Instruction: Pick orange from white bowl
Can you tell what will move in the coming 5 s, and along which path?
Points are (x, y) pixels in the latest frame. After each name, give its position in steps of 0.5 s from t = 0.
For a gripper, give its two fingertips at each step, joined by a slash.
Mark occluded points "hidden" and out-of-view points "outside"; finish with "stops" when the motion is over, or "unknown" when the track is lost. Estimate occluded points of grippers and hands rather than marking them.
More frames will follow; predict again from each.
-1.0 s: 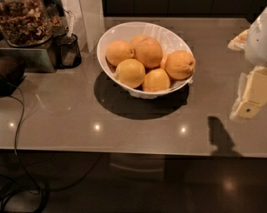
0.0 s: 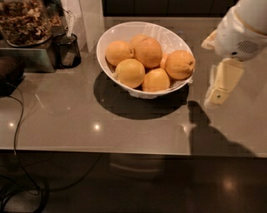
robot gripper: (202, 46)/(209, 106) (200, 40)/(207, 100) (186, 20)/(195, 79) (188, 11)/(195, 73) (180, 16)/(189, 74) (173, 25)/(183, 76) (171, 36)/(179, 81) (169, 45)/(176, 85) (167, 49)/(173, 84) (166, 55)/(170, 79) (166, 56)/(170, 79)

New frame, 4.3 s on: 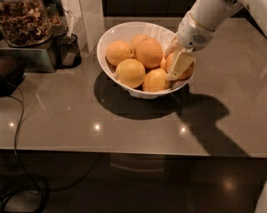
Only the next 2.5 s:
orange: (180, 65) (180, 65) (180, 65) (180, 65) (177, 61) (182, 55)
robot gripper: (166, 55)/(170, 79) (166, 55)/(170, 79) (166, 56)/(170, 78) (165, 57)/(170, 78) (163, 50)/(167, 74) (167, 43)/(171, 67)

